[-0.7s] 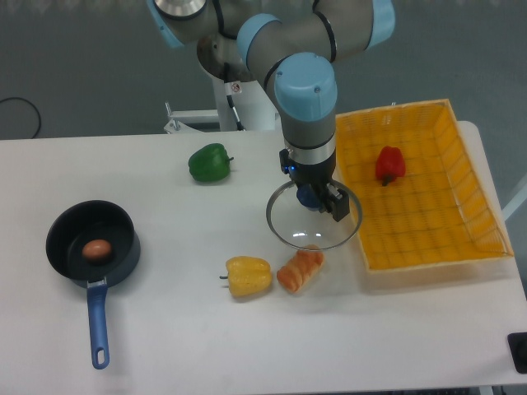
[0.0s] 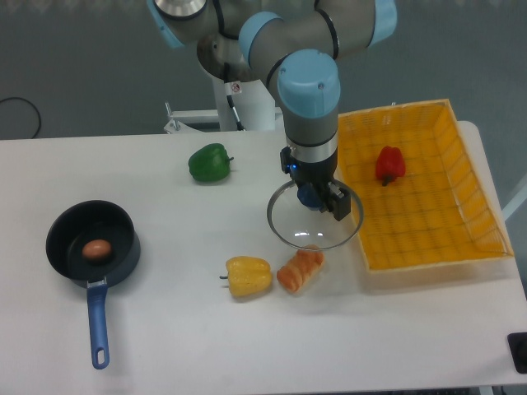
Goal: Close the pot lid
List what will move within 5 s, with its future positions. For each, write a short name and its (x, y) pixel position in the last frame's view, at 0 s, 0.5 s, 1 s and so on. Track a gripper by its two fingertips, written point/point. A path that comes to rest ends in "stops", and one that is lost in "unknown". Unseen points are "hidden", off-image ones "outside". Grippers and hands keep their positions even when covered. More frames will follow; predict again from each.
glass lid with blue knob: (315, 214) (281, 206) (227, 204) (162, 207) (127, 214) (93, 222) (84, 227) (82, 231) (85, 234) (88, 236) (89, 237)
gripper: (323, 213)/(303, 195) (300, 200)/(280, 181) (234, 206)/(214, 188) (164, 205)/(144, 189) (109, 215)/(90, 199) (99, 223)/(81, 206) (91, 223)/(72, 206) (87, 232)/(69, 215) (93, 233)/(73, 217) (95, 235)/(76, 218) (96, 237)/(77, 220)

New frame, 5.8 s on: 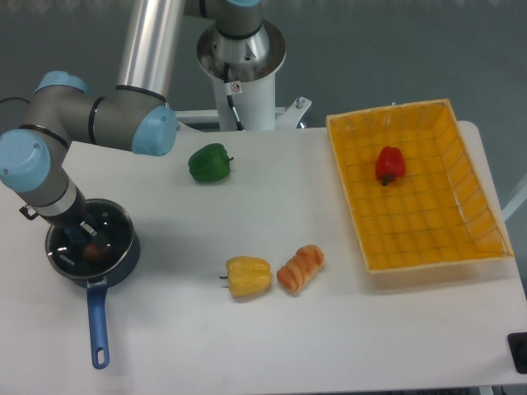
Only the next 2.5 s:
glass lid with blue knob: (90, 239) (90, 239) (90, 239) (90, 240) (92, 248) (104, 275)
dark blue saucepan: (94, 257) (94, 257) (94, 257) (94, 258) (95, 265) (108, 292)
brown egg: (96, 250) (96, 250) (96, 250) (97, 251) (98, 252) (109, 266)
gripper: (97, 238)/(77, 221) (100, 241)/(73, 218) (98, 239)/(68, 212) (124, 222)/(89, 197) (223, 207)/(190, 177) (327, 200)/(291, 169)

